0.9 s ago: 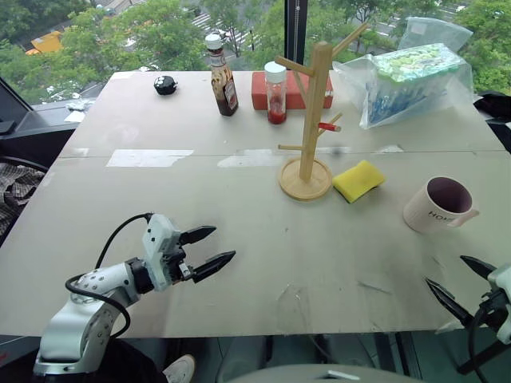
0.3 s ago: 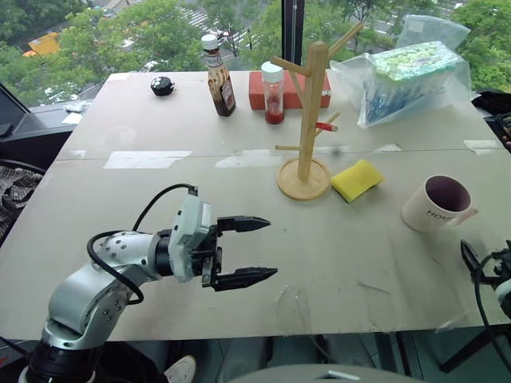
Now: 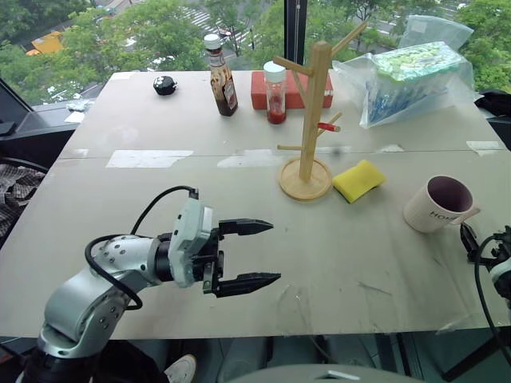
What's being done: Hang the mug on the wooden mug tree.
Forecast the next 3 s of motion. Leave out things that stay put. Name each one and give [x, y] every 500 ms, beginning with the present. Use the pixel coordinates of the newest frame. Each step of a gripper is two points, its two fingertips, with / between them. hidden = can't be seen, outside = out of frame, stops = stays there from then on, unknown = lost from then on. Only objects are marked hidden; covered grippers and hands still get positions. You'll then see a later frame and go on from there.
pale pink mug: [439, 204] [437, 203] [434, 207] [372, 178] [331, 156] [311, 152] [310, 155]
left gripper: [274, 227]/[281, 275] [279, 221]/[287, 272] [277, 213]/[288, 264] [229, 203]/[245, 243] [217, 203]/[237, 238] [214, 203]/[236, 237] [212, 207]/[235, 243]
right gripper: [463, 223]/[461, 231] [456, 216]/[451, 221] [445, 213]/[440, 219] [386, 171]/[382, 179] [346, 146]/[341, 155] [335, 135]/[325, 146] [356, 120]/[332, 144]

